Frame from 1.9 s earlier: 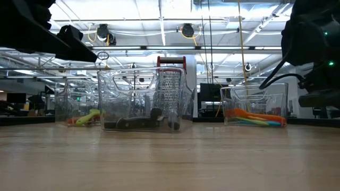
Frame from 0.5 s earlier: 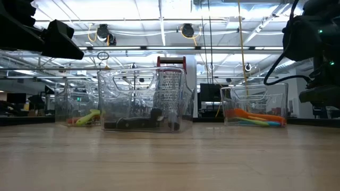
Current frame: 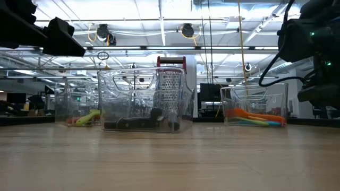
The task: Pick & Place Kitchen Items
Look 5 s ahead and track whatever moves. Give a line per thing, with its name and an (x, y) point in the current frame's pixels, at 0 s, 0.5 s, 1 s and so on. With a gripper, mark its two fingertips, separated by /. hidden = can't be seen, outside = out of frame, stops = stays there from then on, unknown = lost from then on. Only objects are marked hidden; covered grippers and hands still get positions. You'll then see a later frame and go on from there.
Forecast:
robot's left gripper: (85, 53)/(49, 44) (85, 52)/(48, 43) (76, 48)/(33, 39) (78, 44)/(37, 33) (78, 45)/(37, 33) (78, 45)/(36, 35) (78, 46)/(36, 35) (78, 45)/(37, 33) (78, 45)/(37, 33) (78, 45)/(37, 33) (82, 41)/(45, 26)
robot's right gripper: outside outside outside outside outside outside outside outside outside outside (320, 118)/(320, 118)

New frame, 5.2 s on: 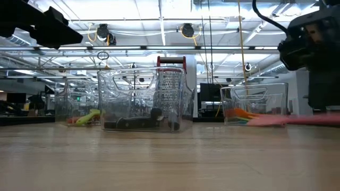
pink plastic utensil: (297, 120) (298, 126) (298, 131) stops
robot's left gripper: (82, 39)/(46, 22) (82, 38)/(46, 21) (83, 38)/(47, 20) (84, 35)/(50, 16) (84, 35)/(50, 17) (84, 35)/(50, 17) (84, 35)/(50, 17) (84, 35)/(50, 21) (73, 34)/(33, 15) (68, 31)/(27, 11) (67, 33)/(27, 13)
robot's right gripper: (313, 115)/(313, 115) (307, 121)/(307, 121) (274, 109)/(279, 118) (260, 113)/(264, 119) (250, 106)/(255, 113) (248, 106)/(254, 114) (240, 96)/(255, 117) (231, 59)/(239, 87) (265, 101)/(279, 106) (260, 109)/(276, 113) (259, 109)/(274, 113)

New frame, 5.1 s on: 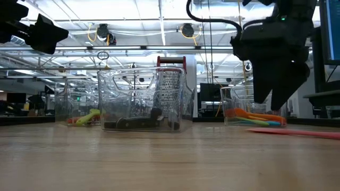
pink plastic utensil: (299, 133) (299, 133) (299, 131) (301, 111) (277, 71) (253, 54) (253, 80) (258, 91) (263, 101) (265, 106) (265, 110)
robot's left gripper: (67, 33)/(27, 13) (67, 33)/(27, 13) (68, 34)/(29, 13) (69, 34)/(29, 13) (68, 34)/(30, 12) (68, 34)/(30, 12) (68, 35)/(29, 12) (68, 35)/(29, 12) (68, 36)/(29, 12) (68, 36)/(29, 11) (72, 40)/(40, 20)
robot's right gripper: (257, 112)/(274, 116) (269, 155)/(285, 150) (279, 167)/(291, 159) (279, 151)/(282, 149) (242, 51)/(245, 54) (239, 30)/(242, 32) (240, 68)/(244, 69) (251, 85)/(255, 86) (248, 98)/(252, 98) (244, 101)/(254, 101) (240, 81)/(250, 83)

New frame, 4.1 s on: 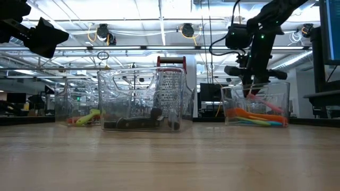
pink plastic utensil: (265, 103) (265, 107) (265, 110) (265, 114) stops
robot's left gripper: (68, 36)/(29, 11) (68, 36)/(29, 11) (73, 39)/(42, 17) (94, 32)/(68, 13) (88, 24)/(64, 5) (80, 43)/(57, 30) (72, 38)/(44, 25) (68, 29)/(35, 13) (74, 39)/(48, 25) (78, 42)/(55, 28) (78, 42)/(55, 28)
robot's right gripper: (248, 100)/(252, 100) (243, 100)/(255, 101) (240, 73)/(247, 76) (231, 47)/(231, 47) (258, 45)/(258, 45) (262, 60)/(262, 60) (266, 53)/(266, 53) (271, 56)/(271, 56) stops

